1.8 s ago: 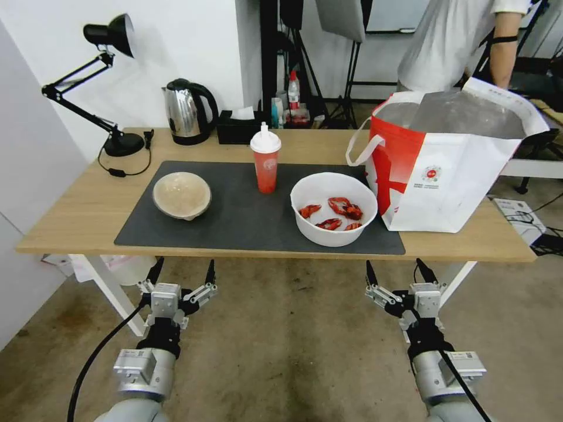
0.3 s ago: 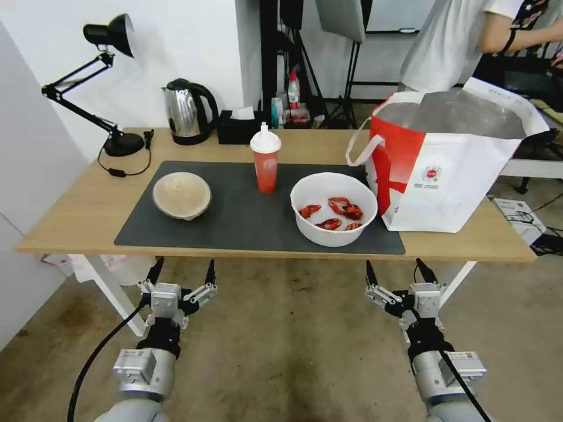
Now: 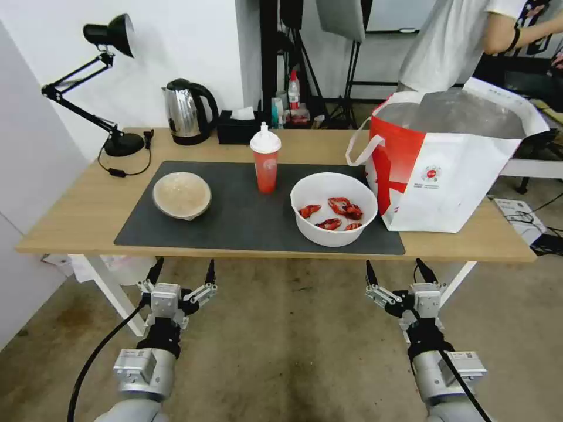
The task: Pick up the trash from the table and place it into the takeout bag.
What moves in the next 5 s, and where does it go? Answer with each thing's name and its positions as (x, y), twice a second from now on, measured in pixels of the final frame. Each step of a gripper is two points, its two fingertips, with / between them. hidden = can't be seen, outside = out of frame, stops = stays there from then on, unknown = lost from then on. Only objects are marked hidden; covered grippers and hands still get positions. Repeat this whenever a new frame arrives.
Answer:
robot's left gripper: (165, 259)/(212, 262) (165, 259)/(212, 261) (156, 212)/(204, 207) (175, 206)/(223, 204) (179, 216)/(228, 216) (175, 220)/(225, 221) (174, 223)/(225, 225) (178, 229)/(229, 230) (173, 229)/(225, 229) (167, 231)/(218, 230) (165, 231)/(216, 230)
robot's right gripper: (416, 259)/(367, 261) (416, 259)/(367, 261) (433, 224)/(380, 225) (428, 223)/(375, 226) (425, 222)/(373, 226) (423, 220)/(371, 224) (410, 203)/(359, 212) (355, 184)/(315, 200) (322, 179)/(288, 199) (310, 189)/(279, 206) (309, 198)/(278, 214)

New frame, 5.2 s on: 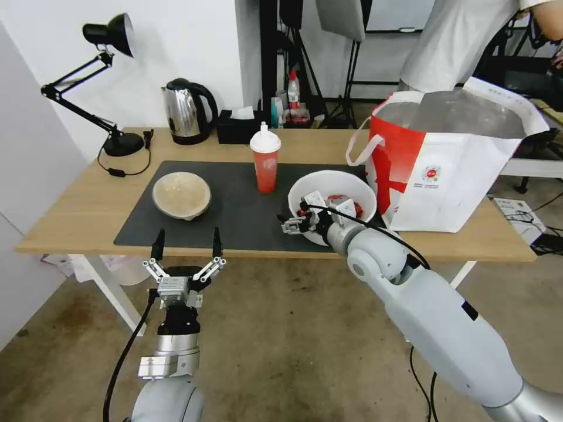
white plastic bowl with crayfish: (332, 207) (333, 200) (337, 201) (330, 200) (333, 197) (331, 187) (325, 173) (328, 143) (348, 94) (374, 60) (406, 55)
robot's right gripper: (309, 200)/(278, 216) (307, 203)/(282, 216) (299, 202)/(289, 207) (295, 201)/(295, 201) (298, 193)/(298, 193) (293, 183)/(293, 184) (284, 172)/(283, 172) (288, 137)/(288, 137) (309, 85)/(309, 85) (333, 47)/(333, 47) (372, 44)/(371, 45)

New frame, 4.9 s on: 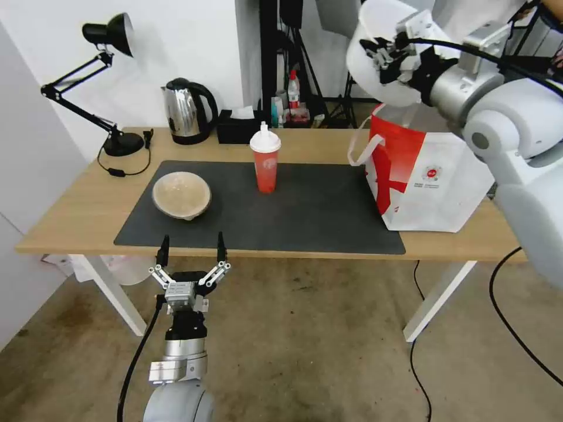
white plastic bowl with crayfish: (401, 52) (426, 66) (444, 76) (449, 82) (442, 86) (437, 88) hidden hidden hidden hidden hidden
robot's right gripper: (365, 41)/(365, 41) (393, 57)/(392, 57) (411, 63)/(410, 64) (417, 69)/(417, 69) (410, 74)/(410, 74) (405, 75)/(405, 75) (412, 76)/(395, 83) (441, 70)/(399, 88) (448, 62)/(401, 82) (414, 72)/(366, 100) (411, 130)/(359, 151)

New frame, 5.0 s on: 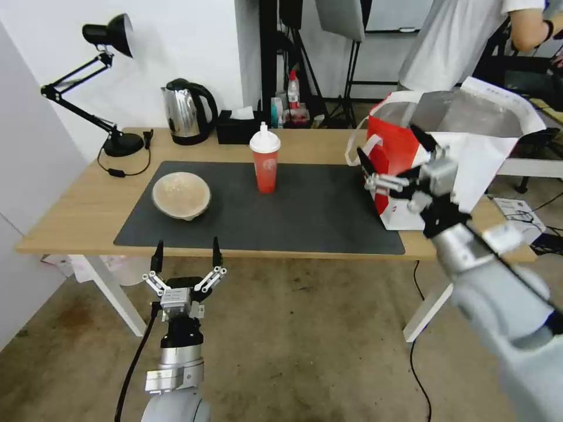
robot's right gripper: (411, 130)/(359, 151) (416, 192)/(362, 207) (412, 212)/(359, 227) (404, 216)/(352, 231) (386, 213)/(337, 230) (367, 201)/(322, 218) (354, 195)/(312, 213) (341, 185)/(302, 204) (328, 177)/(293, 194) (316, 171)/(282, 189) (308, 167)/(275, 185)

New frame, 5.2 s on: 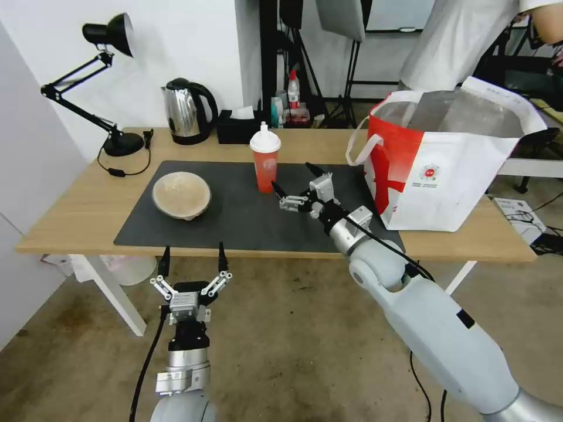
red drink cup with white lid: (266, 159) (266, 159) (266, 159) (266, 159) (266, 159) (264, 158) (263, 157) (264, 158) (265, 158) (266, 157) (272, 134)
robot's right gripper: (305, 164)/(272, 182) (293, 162)/(261, 179) (288, 157)/(257, 175) (285, 156)/(255, 172) (282, 155)/(253, 171) (273, 152)/(245, 169) (273, 152)/(245, 168) (276, 153)/(249, 169) (277, 153)/(252, 168) (271, 154)/(258, 162) (268, 156)/(265, 158)

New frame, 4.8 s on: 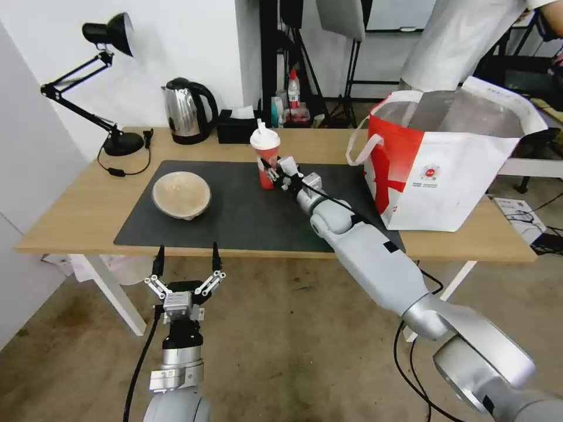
red drink cup with white lid: (267, 156) (281, 101) (303, 53) (355, 34) (398, 30) (425, 47) (452, 65) (462, 74) (459, 76) (447, 86) (441, 92)
robot's right gripper: (268, 156)/(262, 160) (269, 129)/(268, 130) (298, 50)/(297, 51) (352, 17)/(350, 18) (416, 34)/(414, 35) (458, 48)/(455, 48) (463, 68)/(461, 68) (464, 71)/(461, 72) (459, 76)/(456, 77) (445, 86)/(443, 87) (440, 92)/(438, 92)

